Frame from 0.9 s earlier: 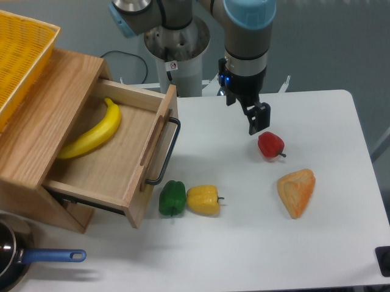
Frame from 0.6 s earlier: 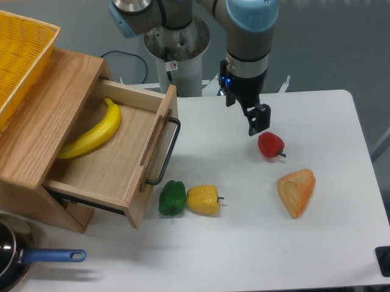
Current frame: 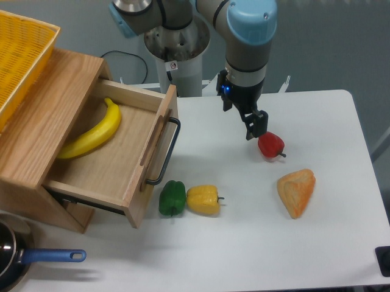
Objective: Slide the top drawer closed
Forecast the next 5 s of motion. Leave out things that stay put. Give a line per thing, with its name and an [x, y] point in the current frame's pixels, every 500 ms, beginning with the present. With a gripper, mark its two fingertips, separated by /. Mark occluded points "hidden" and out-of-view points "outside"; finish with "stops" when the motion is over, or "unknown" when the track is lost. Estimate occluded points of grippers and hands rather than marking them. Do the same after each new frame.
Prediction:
wooden drawer with black handle: [111, 151] [111, 151] [111, 151] [111, 151] [111, 151] [108, 150] [98, 147] [84, 144] [76, 141] [67, 139] [57, 136]
yellow banana: [94, 133] [94, 133] [94, 133] [94, 133] [94, 133] [91, 132] [82, 130] [70, 126] hidden hidden hidden
gripper: [250, 137]/[229, 111] [250, 144]/[223, 121] [241, 156]/[206, 145] [232, 160]/[196, 148] [219, 159]/[184, 146] [214, 158]/[179, 145] [201, 157]/[166, 143] [186, 158]/[152, 143] [174, 156]/[140, 140] [167, 156]/[134, 140] [156, 156]/[123, 139]

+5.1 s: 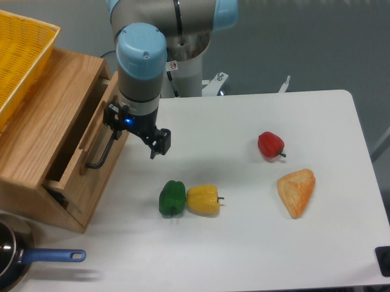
wooden drawer with black handle: [54, 136] [47, 134] [44, 133] [43, 132] [42, 132] [41, 132] stops
gripper: [153, 156]/[120, 138] [144, 153]/[112, 135] [142, 153]/[110, 134] [140, 150]/[108, 131] [139, 150]/[107, 131] [139, 150]/[106, 131] [136, 150]/[104, 131] [135, 151]/[103, 132] [136, 152]/[104, 133] [153, 154]/[121, 136] [197, 159]/[174, 134]

